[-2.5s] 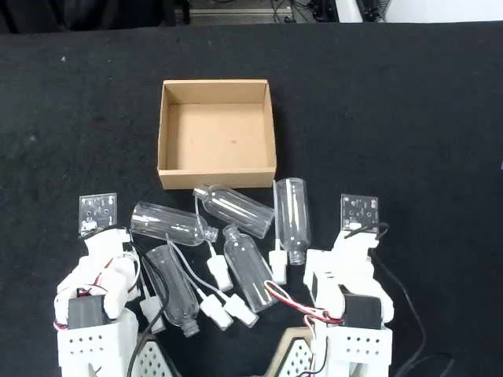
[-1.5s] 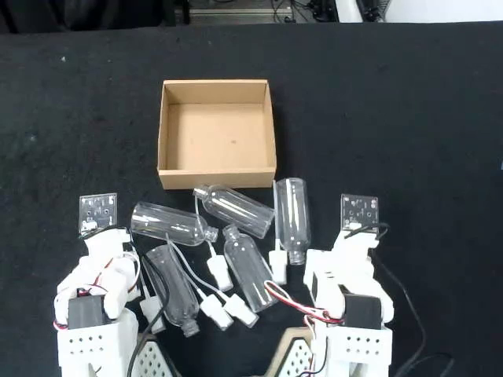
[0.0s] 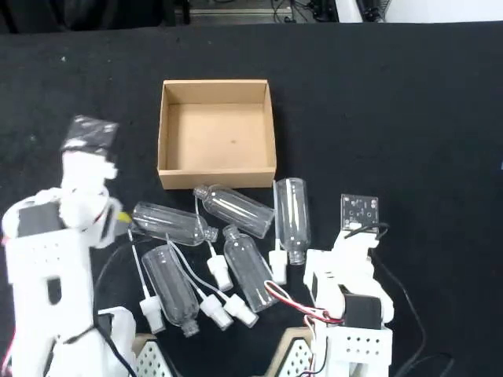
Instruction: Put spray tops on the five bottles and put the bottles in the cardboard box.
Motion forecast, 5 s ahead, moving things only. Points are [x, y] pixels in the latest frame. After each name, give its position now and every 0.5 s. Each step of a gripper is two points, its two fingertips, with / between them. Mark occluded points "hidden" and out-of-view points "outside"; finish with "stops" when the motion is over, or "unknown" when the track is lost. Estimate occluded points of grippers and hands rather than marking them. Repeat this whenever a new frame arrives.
left gripper: [132, 223]/[98, 220] [151, 245]/[128, 218] [157, 244]/[138, 212] [163, 240]/[147, 205] [164, 241]/[151, 204] [160, 241]/[150, 205] [164, 239]/[154, 203] [155, 243]/[146, 207] [138, 236]/[123, 202] [190, 226]/[157, 208] [213, 223]/[171, 213]

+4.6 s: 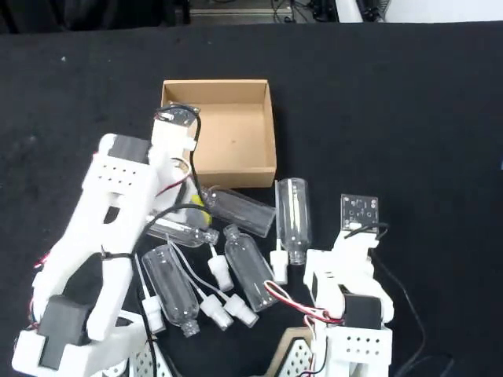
clear plastic bottle: [174, 225] [167, 226] [136, 216] [119, 209] [120, 205] [121, 199] [123, 199] [121, 205] stops
left gripper: [211, 223]/[171, 210] [209, 220]/[167, 212] [171, 217]/[131, 206] [141, 218]/[111, 198] [128, 218]/[109, 190] [119, 215]/[106, 185] [116, 222]/[101, 190] [102, 243]/[83, 208] [94, 245]/[72, 211] [124, 230]/[104, 196] [134, 233]/[112, 196]

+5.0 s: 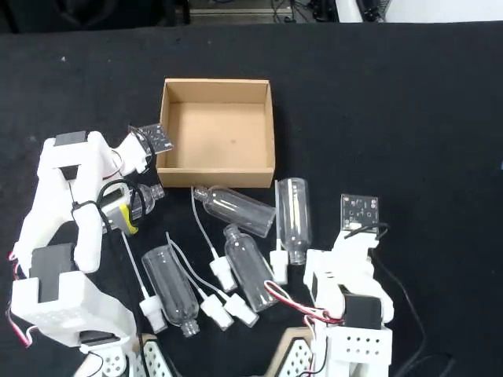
clear plastic bottle: [119, 207] [115, 205] [20, 236] [3, 256] [4, 258] [5, 255] [5, 255] [6, 252] [7, 249] [8, 241] [9, 224]
left gripper: [134, 233]/[112, 196] [123, 223]/[112, 192] [33, 256]/[6, 229] [20, 276]/[0, 250] [27, 281]/[0, 251] [27, 273]/[0, 251] [27, 273]/[0, 251] [28, 268]/[0, 248] [28, 263]/[0, 245] [30, 252]/[0, 238] [36, 225]/[0, 220]
right gripper: [324, 289]/[333, 289] [324, 289]/[333, 289] [324, 289]/[333, 289] [324, 289]/[333, 289] [324, 289]/[333, 289] [324, 289]/[333, 289] [324, 289]/[333, 289] [325, 284]/[334, 283] [326, 279]/[335, 277] [329, 272]/[339, 269] [325, 260]/[335, 256]

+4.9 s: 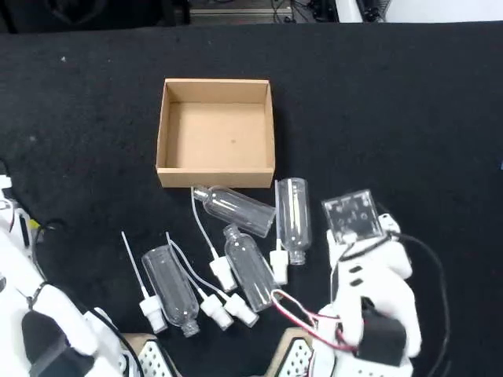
right gripper: [340, 259]/[350, 256] [267, 263]/[277, 254] [187, 289]/[196, 273] [145, 318]/[156, 296] [141, 320]/[159, 297] [144, 320]/[166, 302] [141, 320]/[165, 302] [141, 318]/[164, 299] [131, 307]/[155, 289] [138, 312]/[161, 296] [141, 312]/[156, 299]

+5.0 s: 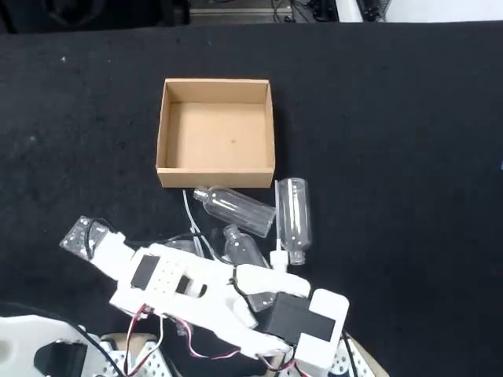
clear plastic bottle: hidden hidden hidden [52, 159] [76, 169] [81, 180] stops
white spray top with tube: hidden [148, 198] [262, 153] [381, 192] [407, 209] hidden [424, 244] [424, 245] [428, 251] [434, 258] [438, 266]
left gripper: outside outside outside [77, 144]/[35, 151] [96, 145]/[57, 157] [103, 161]/[66, 172] [105, 163]/[67, 174] stops
right gripper: [141, 312]/[156, 299] [155, 235]/[169, 220] [261, 181]/[280, 173] [370, 208]/[391, 210] [391, 218]/[409, 229] [394, 233]/[408, 246] [403, 246]/[415, 262] [405, 248]/[417, 263] [410, 249]/[419, 265] [418, 250]/[419, 268] [425, 253]/[420, 271]

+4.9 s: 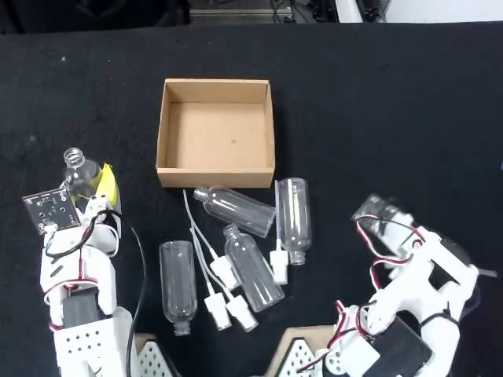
clear plastic bottle: [84, 181] [84, 181] [84, 181] [84, 181] [84, 181] [84, 181] [105, 175] [110, 170] [142, 163] [171, 164] [177, 166]
white spray top with tube: [439, 265] [437, 273] [436, 281] [435, 289] [375, 204] [275, 135] [204, 57] [203, 55] [220, 60] [207, 73] [190, 86]
left gripper: [106, 164]/[68, 175] [106, 164]/[68, 175] [106, 164]/[68, 175] [106, 164]/[68, 175] [106, 164]/[68, 175] [106, 164]/[68, 175] [128, 159]/[87, 169] [134, 154]/[93, 163] [168, 149]/[125, 151] [199, 158]/[157, 150] [204, 163]/[163, 151]
right gripper: [424, 251]/[420, 270] [427, 257]/[419, 274] [430, 263]/[418, 277] [433, 269]/[417, 280] [369, 199]/[377, 198] [261, 140]/[289, 127] [182, 60]/[218, 42] [182, 57]/[217, 39] [198, 62]/[238, 44] [186, 74]/[226, 55] [170, 86]/[205, 68]

